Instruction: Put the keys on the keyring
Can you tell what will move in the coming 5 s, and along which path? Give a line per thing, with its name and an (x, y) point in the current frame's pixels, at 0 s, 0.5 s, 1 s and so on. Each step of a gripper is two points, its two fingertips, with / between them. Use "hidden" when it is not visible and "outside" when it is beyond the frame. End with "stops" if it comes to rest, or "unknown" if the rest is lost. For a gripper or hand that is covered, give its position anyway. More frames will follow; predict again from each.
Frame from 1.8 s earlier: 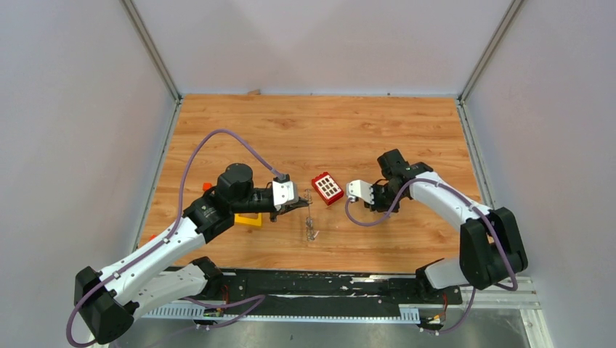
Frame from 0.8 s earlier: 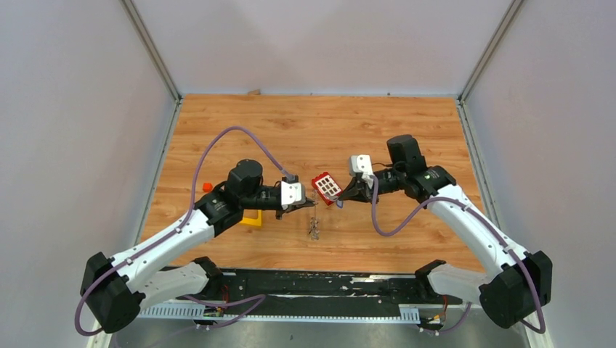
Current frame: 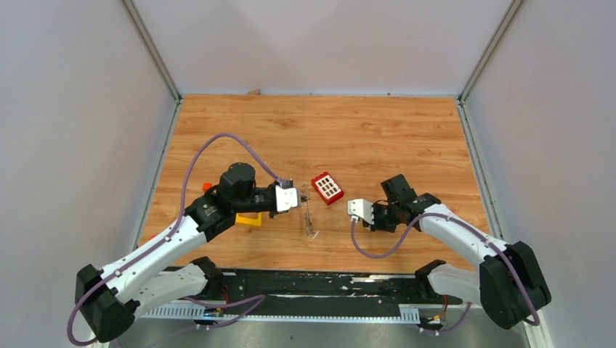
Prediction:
large metal keyring: (307, 211) (307, 211) (307, 211) (307, 211) (307, 211) (307, 211) (307, 211) (311, 211) (318, 209) stops
robot's left gripper: (306, 199)/(306, 199) (306, 199)/(306, 199) (305, 200)/(305, 200) (305, 200)/(305, 200) (305, 201)/(305, 201) (305, 201)/(305, 201) (305, 201)/(305, 201) (305, 201)/(305, 201) (316, 191)/(316, 191) (320, 195)/(320, 195) (314, 197)/(314, 197)
robot's right gripper: (371, 227)/(371, 226) (373, 230)/(373, 225) (375, 226)/(375, 215) (375, 229)/(374, 216) (374, 229)/(373, 222) (373, 227)/(373, 224) (372, 227)/(372, 226) (366, 213)/(366, 212) (343, 198)/(343, 197) (328, 199)/(328, 198) (326, 199)/(326, 198)

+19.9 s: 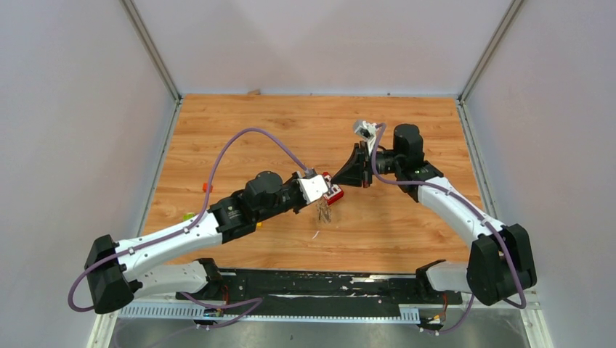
large metal keyring: (322, 202) (321, 198) (321, 199) (321, 200) (321, 208) (321, 217) (312, 228) (308, 234) (312, 231) (318, 227) (319, 228)
robot's left gripper: (320, 185)/(320, 185) (320, 184)/(320, 184) (321, 184)/(321, 184) (323, 186)/(323, 186) (322, 189)/(322, 189) (320, 207)/(320, 207) (312, 222)/(312, 222) (309, 228)/(309, 228) (309, 225)/(309, 225) (318, 218)/(318, 218) (319, 219)/(319, 219)
robot's right gripper: (331, 180)/(331, 180) (327, 180)/(327, 180) (325, 184)/(325, 183) (325, 185)/(325, 185) (329, 186)/(329, 186) (339, 190)/(339, 189) (366, 210)/(366, 210) (367, 230)/(367, 228) (358, 222)/(359, 200) (332, 223)/(329, 202) (324, 222)/(322, 214)

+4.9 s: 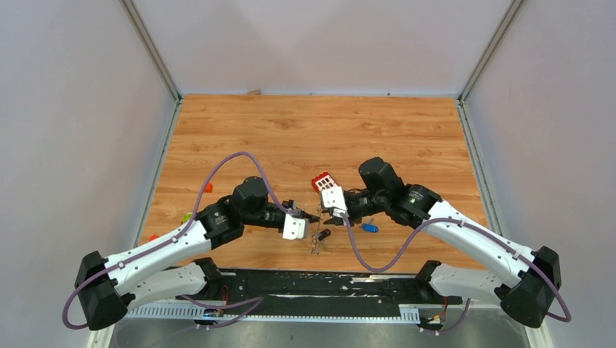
robot's left gripper: (319, 220)/(319, 220) (321, 217)/(321, 217) (321, 215)/(321, 215) (318, 214)/(317, 220) (320, 221)/(318, 227) (323, 218)/(322, 221) (323, 212)/(323, 212) (324, 208)/(324, 208) stops
robot's right gripper: (324, 223)/(322, 214) (322, 221)/(321, 217) (323, 217)/(322, 216) (326, 220)/(326, 219) (327, 222)/(327, 221) (325, 220)/(325, 219) (325, 213)/(325, 212) (326, 210)/(326, 206) (332, 201)/(333, 192) (330, 208)/(329, 199) (327, 206)/(327, 200)

